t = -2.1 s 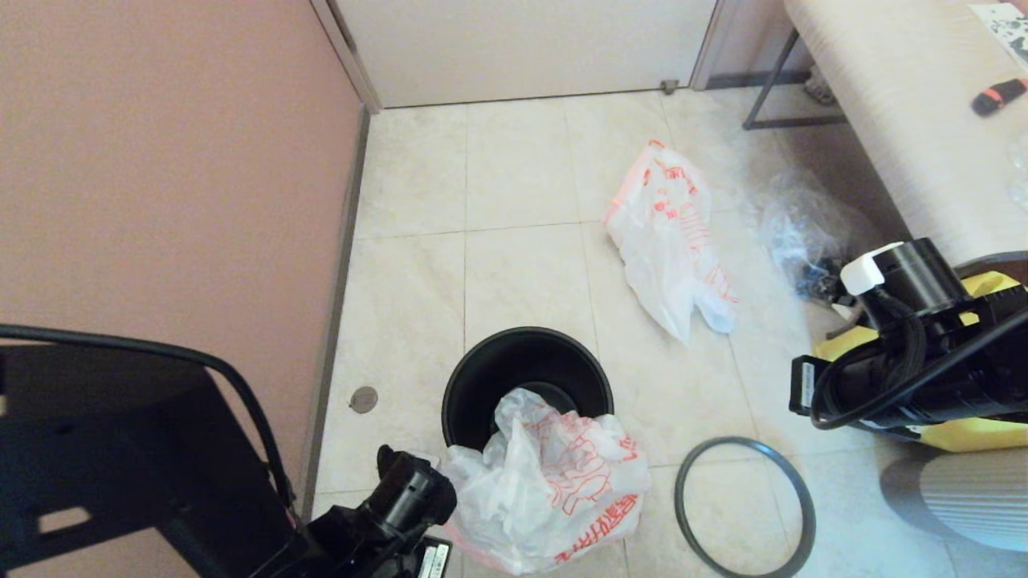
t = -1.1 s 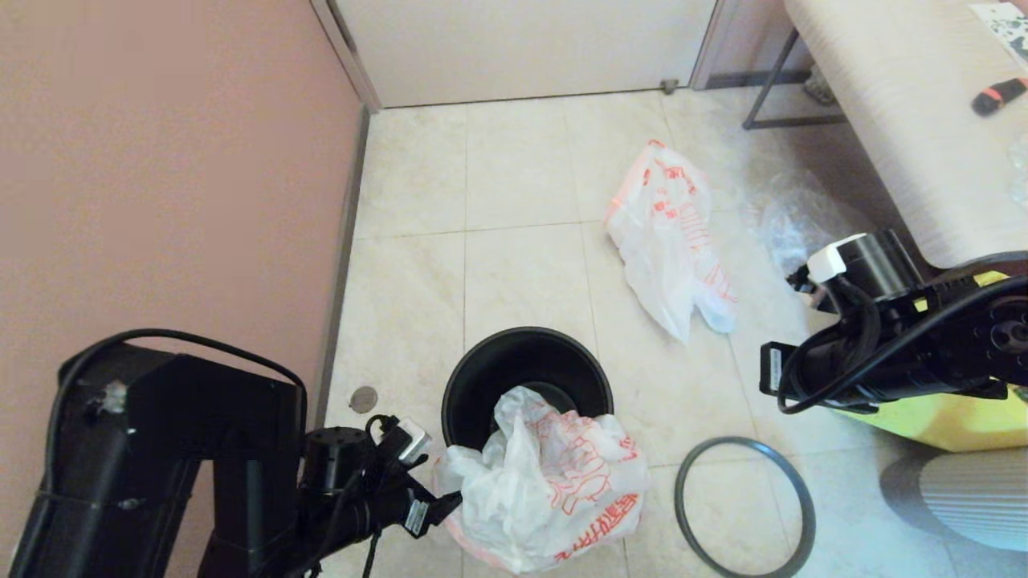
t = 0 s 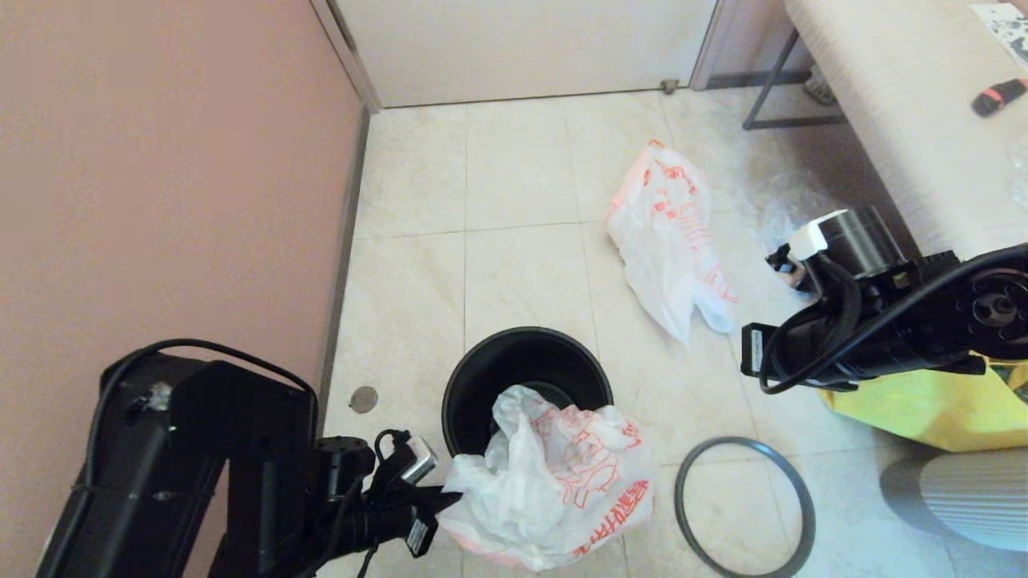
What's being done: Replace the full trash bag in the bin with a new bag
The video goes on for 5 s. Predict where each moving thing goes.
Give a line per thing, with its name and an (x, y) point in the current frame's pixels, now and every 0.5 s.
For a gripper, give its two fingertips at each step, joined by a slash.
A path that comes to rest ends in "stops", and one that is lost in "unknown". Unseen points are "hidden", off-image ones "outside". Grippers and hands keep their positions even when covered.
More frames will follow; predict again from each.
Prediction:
white plastic bag with red print: (546, 480) (540, 481) (549, 467) (551, 448) (553, 429) (545, 407) (548, 415) (550, 421) (550, 416) (546, 408) (546, 403)
robot's left gripper: (460, 493)/(461, 494) (454, 509)/(455, 510) (496, 450)/(497, 450) (517, 345)/(518, 345) (506, 309)/(508, 309) (492, 279)/(493, 278) (498, 296)/(499, 295) (506, 299)/(507, 298) (502, 291)/(503, 291) (494, 285)/(495, 284) (490, 281)/(491, 281)
robot's right gripper: (749, 364)/(750, 364) (743, 357)/(744, 358) (744, 352)/(746, 352) (720, 352)/(721, 352) (666, 373)/(668, 373) (625, 384)/(626, 384) (638, 402)/(640, 402) (637, 473)/(665, 459) (601, 516)/(650, 461) (581, 547)/(629, 471) (564, 571)/(613, 488)

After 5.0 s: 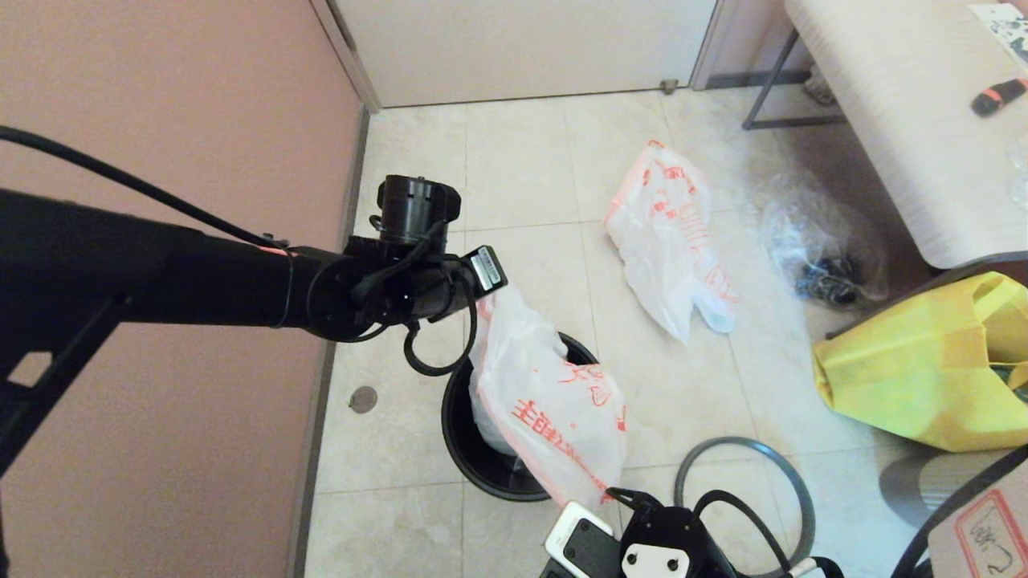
white plastic bag with red print: (546, 403) (542, 397) (543, 390) (545, 389) (541, 384) (539, 383) (541, 386) (545, 388) (543, 395) (559, 394) (563, 394)
robot's left gripper: (490, 281)/(491, 281) (492, 281)/(493, 281) (491, 290)/(492, 289) (488, 303)/(490, 303) (481, 297)/(482, 297) (478, 295)/(479, 294) (477, 303)/(478, 302) (458, 319)/(486, 307) (399, 346)/(461, 333) (392, 343)/(465, 327) (412, 411)/(491, 391)
robot's right gripper: (564, 571)/(613, 488) (579, 492)/(615, 447) (627, 415)/(628, 414) (645, 397)/(648, 395) (625, 427)/(663, 397) (621, 435)/(660, 404) (647, 393)/(648, 393) (651, 376)/(652, 376) (647, 378)/(648, 377) (637, 412)/(638, 412) (632, 412)/(634, 412)

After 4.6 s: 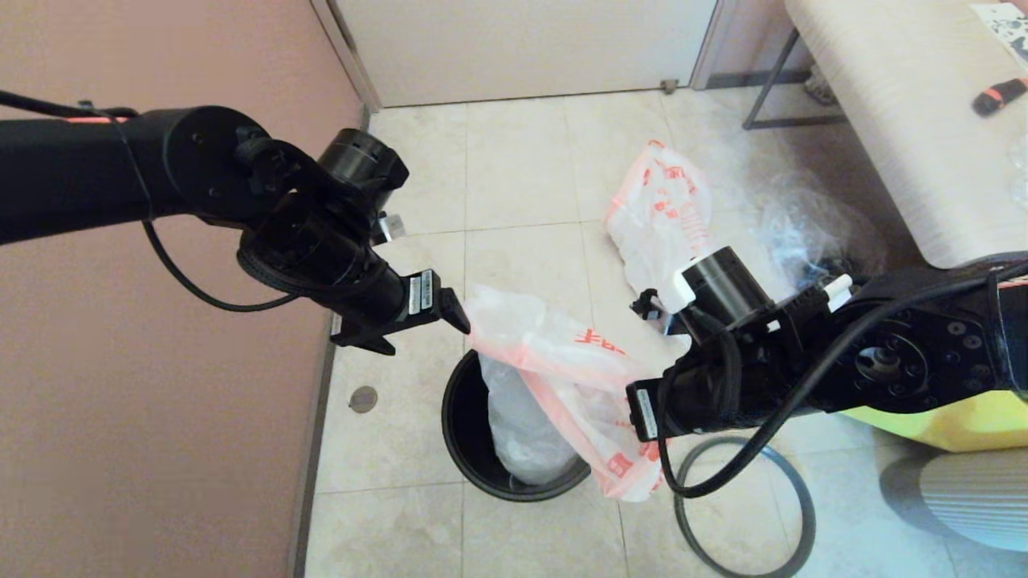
white plastic bag with red print: (562, 393) (563, 394) (564, 395) (560, 401) (556, 407) (550, 424) (543, 442) (538, 438) (534, 417) stops
black round trash bin: (527, 413) (527, 413) (527, 413) (527, 413) (527, 413) (527, 413) (527, 413) (528, 407) (532, 395) (535, 388) (539, 387)
robot's left gripper: (392, 349)/(467, 332) (421, 426)/(500, 401) (490, 409)/(558, 382) (526, 401)/(562, 389) (508, 405)/(509, 405) (462, 487)/(463, 486) (469, 511)/(470, 511) (468, 501)/(469, 501) (466, 470)/(467, 470) (460, 457)/(470, 454) (452, 473)/(496, 464)
robot's right gripper: (637, 414)/(638, 414) (630, 407)/(631, 406) (626, 410)/(627, 410) (627, 405)/(628, 405) (656, 442)/(658, 442) (671, 460)/(672, 460) (656, 475)/(657, 474) (645, 462)/(646, 461) (641, 429)/(642, 429) (642, 409)/(646, 408) (620, 444)/(662, 433)

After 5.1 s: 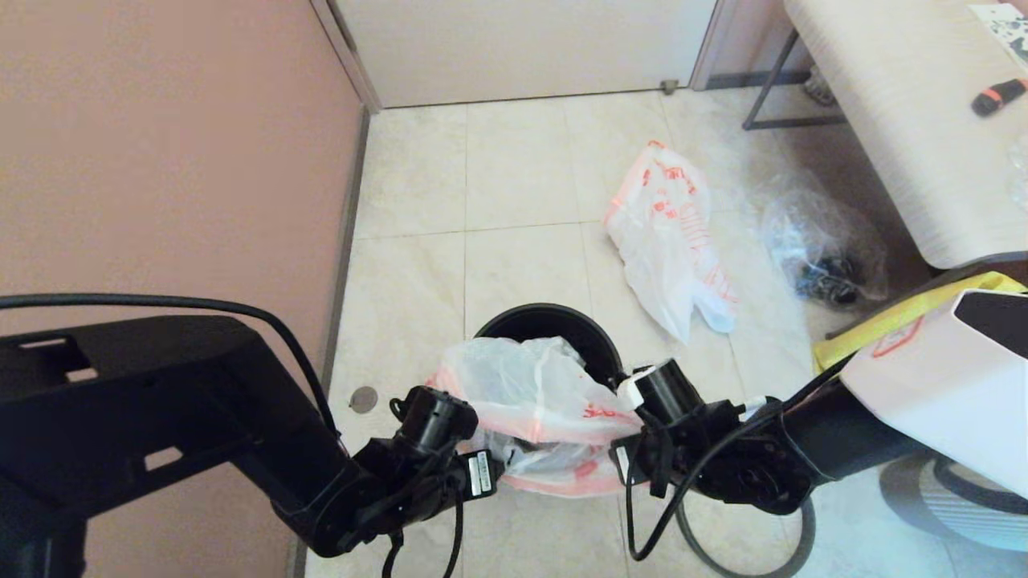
white plastic bag with red print: (538, 414) (539, 414) (544, 416) (545, 416) (545, 416) (549, 414) (557, 408) (562, 405) (556, 421) (538, 389) (536, 379)
black round trash bin: (540, 387) (542, 388) (543, 389) (543, 389) (543, 389) (543, 389) (549, 385) (558, 382) (556, 389) (537, 363) (535, 360)
robot's left gripper: (453, 476)/(500, 467) (447, 485)/(509, 476) (446, 511)/(516, 507) (482, 511)/(520, 505) (489, 506)/(508, 498) (487, 476)/(534, 453) (488, 458)/(536, 432) (505, 441)/(511, 437) (486, 425)/(492, 421) (476, 404)/(482, 400) (473, 400)/(479, 395)
robot's right gripper: (616, 448)/(662, 435) (620, 467)/(681, 446) (633, 482)/(701, 452) (661, 442)/(693, 432) (696, 428)/(698, 428) (702, 427)/(703, 426) (702, 428)/(704, 428) (698, 425)/(700, 424) (693, 414)/(695, 414) (636, 420)/(637, 419) (595, 442)/(597, 442)

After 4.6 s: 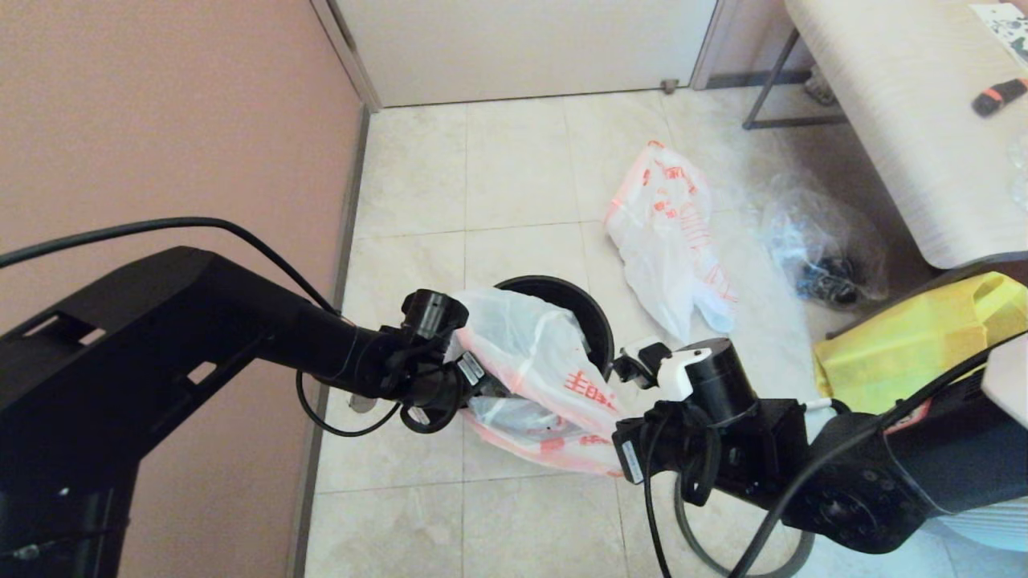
white plastic bag with red print: (535, 382) (536, 379) (537, 375) (539, 373) (545, 377) (557, 386) (564, 391) (573, 399) (580, 407) (584, 412) (576, 414)
black round trash bin: (533, 358) (536, 360) (538, 363) (540, 366) (543, 372) (553, 384) (563, 394) (571, 404) (579, 413) (584, 417) (575, 417)
robot's left gripper: (475, 400)/(480, 396) (474, 400)/(479, 396) (474, 404)/(480, 400) (479, 415)/(485, 411) (487, 427)/(493, 423) (494, 436)/(500, 432) (498, 442)/(504, 439) (504, 449)/(511, 446) (510, 457)/(517, 454) (514, 452)/(520, 450) (503, 443)/(509, 440)
robot's right gripper: (624, 421)/(625, 421) (592, 444)/(593, 443) (606, 414)/(607, 414) (623, 365)/(624, 365) (634, 350)/(635, 350) (639, 317)/(640, 317) (626, 312)/(627, 312) (613, 299)/(614, 299) (593, 294)/(594, 294) (606, 312)/(607, 312) (626, 339)/(627, 339)

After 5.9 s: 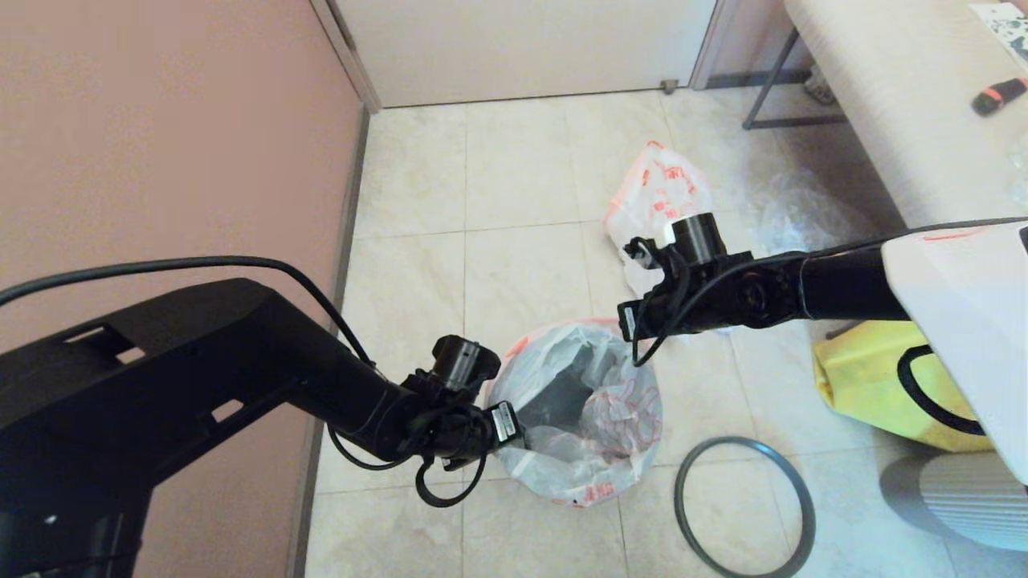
white plastic bag with red print: (575, 413) (574, 398) (567, 408) (555, 413) (549, 416) stops
black round trash bin: (575, 414) (574, 401) (567, 411) (554, 416) stops
robot's left gripper: (503, 441)/(509, 438) (499, 422)/(505, 419) (496, 434)/(503, 432) (481, 443)/(517, 428) (452, 473)/(510, 454) (444, 440)/(490, 426) (486, 389)/(487, 389) (466, 379)/(467, 379) (460, 403)/(461, 403) (453, 414)/(454, 414) (439, 394)/(440, 393)
robot's right gripper: (626, 321)/(627, 321) (653, 353)/(654, 353) (679, 368)/(680, 367) (680, 368)/(681, 368) (694, 390)/(696, 390) (696, 402)/(697, 402) (694, 397)/(695, 396) (694, 400)/(696, 400) (693, 403)/(694, 402) (690, 400)/(692, 400) (666, 385)/(668, 384)

